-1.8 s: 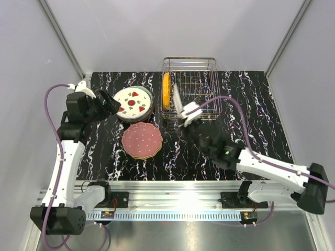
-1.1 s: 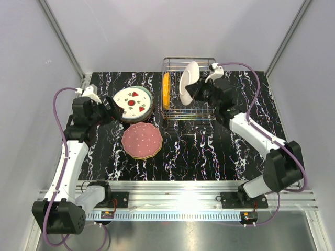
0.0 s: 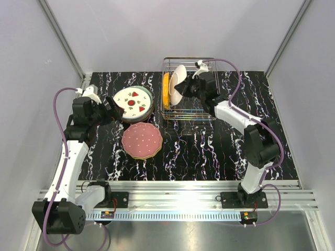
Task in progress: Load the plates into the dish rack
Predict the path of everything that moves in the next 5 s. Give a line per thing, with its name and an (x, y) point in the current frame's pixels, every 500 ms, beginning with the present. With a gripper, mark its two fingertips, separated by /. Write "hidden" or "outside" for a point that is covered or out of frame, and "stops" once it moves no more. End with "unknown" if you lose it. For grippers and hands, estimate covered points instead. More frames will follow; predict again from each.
white plate with patterned rim: (177, 85) (174, 89) (171, 93) stops
robot's left gripper: (107, 115)/(123, 110) (107, 116)/(123, 110) (107, 116)/(123, 111) (107, 116)/(123, 111) (99, 120)/(116, 113) (90, 121)/(108, 112) (89, 121)/(107, 112) (89, 121)/(107, 112) (89, 121)/(107, 112) (97, 124)/(113, 114) (126, 145)/(136, 133)
robot's right gripper: (176, 87)/(176, 87) (171, 91)/(172, 91) (169, 88)/(172, 88) (172, 85)/(178, 84) (152, 131)/(155, 127) (137, 160)/(141, 154) (133, 158)/(136, 152) (134, 157)/(134, 155) (133, 156)/(133, 155) (132, 152)/(132, 151) (134, 151)/(134, 151)

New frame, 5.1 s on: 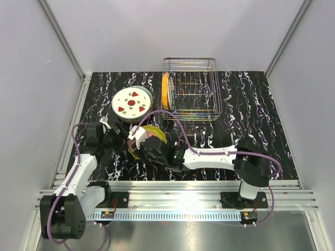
pink dotted plate: (144, 141) (144, 141) (143, 140) (143, 139) (142, 136) (142, 134) (146, 134) (153, 135) (185, 112) (193, 95) (185, 87)
robot's left gripper: (129, 145)/(137, 134) (136, 143)/(138, 140) (134, 144)/(136, 141) (132, 140)/(134, 137) (131, 135)/(133, 132) (131, 133)/(133, 130) (132, 133)/(135, 125) (124, 122)/(133, 112) (106, 115)/(122, 107) (102, 124)/(119, 116) (102, 123)/(119, 116)
robot's right gripper: (134, 151)/(134, 151) (134, 151)/(134, 150) (134, 151)/(137, 147) (139, 148)/(149, 137) (139, 155)/(149, 141) (141, 148)/(146, 140) (142, 147)/(144, 143) (148, 146)/(151, 143) (181, 117)/(185, 116) (198, 96)/(201, 96) (183, 84)/(186, 84)

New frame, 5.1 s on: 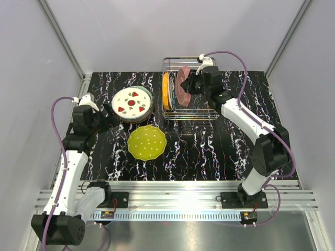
pink dotted plate: (183, 86) (181, 86) (180, 86) (180, 92) (175, 92) stops
robot's left gripper: (102, 123)/(119, 116) (102, 123)/(119, 116) (102, 123)/(119, 116) (103, 124)/(120, 118) (105, 125)/(121, 118) (105, 125)/(122, 119) (105, 127)/(121, 120) (108, 132)/(124, 125) (110, 135)/(125, 128) (101, 134)/(117, 126) (99, 134)/(116, 126)
robot's right gripper: (182, 84)/(185, 84) (180, 82)/(183, 82) (178, 83)/(181, 83) (179, 89)/(182, 89) (171, 82)/(178, 83) (172, 81)/(180, 81) (185, 91)/(193, 89) (191, 126)/(198, 124) (169, 145)/(175, 139) (142, 160)/(146, 151) (142, 165)/(145, 158)

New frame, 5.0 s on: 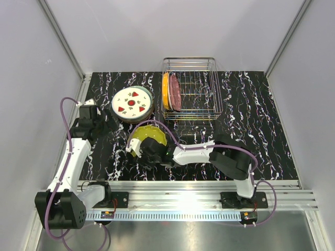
green dotted plate: (147, 143) (148, 142) (153, 143) (151, 146) (155, 146) (154, 146) (155, 146) (154, 147) (162, 145) (182, 116) (195, 88)
robot's left gripper: (99, 134)/(116, 126) (99, 134)/(116, 126) (110, 132)/(124, 124) (136, 144)/(146, 136) (143, 144)/(145, 143) (143, 145)/(145, 143) (142, 142)/(144, 140) (141, 143)/(144, 140) (135, 131)/(146, 123) (109, 114)/(128, 109) (101, 124)/(120, 120)
robot's right gripper: (142, 165)/(145, 158) (143, 160)/(143, 159) (143, 156)/(144, 156) (142, 154)/(142, 153) (144, 156)/(144, 156) (143, 159)/(154, 145) (147, 167)/(156, 152) (152, 158)/(154, 155) (158, 158)/(160, 154) (180, 128)/(183, 125) (194, 91)/(198, 90)

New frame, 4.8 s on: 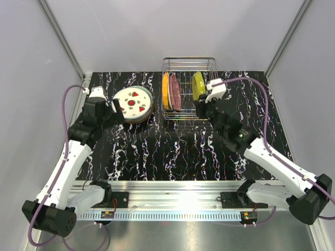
green dotted plate: (198, 89) (191, 87) (184, 86) (184, 85) (184, 84) (183, 82) (183, 86) (185, 91) (181, 92) stops
robot's right gripper: (195, 101)/(199, 99) (184, 88)/(188, 87) (181, 88)/(184, 88) (181, 88)/(184, 87) (181, 86)/(184, 86) (179, 84)/(183, 84) (179, 86)/(182, 86) (181, 93)/(184, 93) (180, 93)/(184, 92) (176, 84)/(182, 83) (181, 79)/(189, 79)

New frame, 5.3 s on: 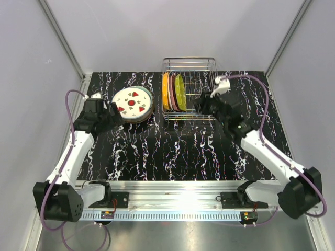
white watermelon-pattern plate: (131, 103) (131, 103) (131, 103) (132, 103) (131, 104) (129, 106) (127, 108) (132, 116) (139, 126) (141, 128) (150, 131)
robot's left gripper: (106, 128)/(123, 121) (117, 127)/(130, 117) (114, 116)/(122, 106) (119, 111)/(120, 109) (116, 110)/(117, 108) (114, 108)/(115, 107) (110, 108)/(111, 107) (118, 125)/(119, 124) (121, 127)/(122, 126) (123, 128)/(124, 126) (112, 120)/(121, 112)
robot's right gripper: (193, 100)/(200, 99) (201, 120)/(209, 119) (202, 119)/(209, 118) (203, 118)/(209, 118) (204, 118)/(210, 117) (196, 120)/(202, 119) (174, 131)/(181, 124) (146, 152)/(152, 136) (136, 146)/(142, 134) (139, 139)/(140, 137) (149, 139)/(150, 137)

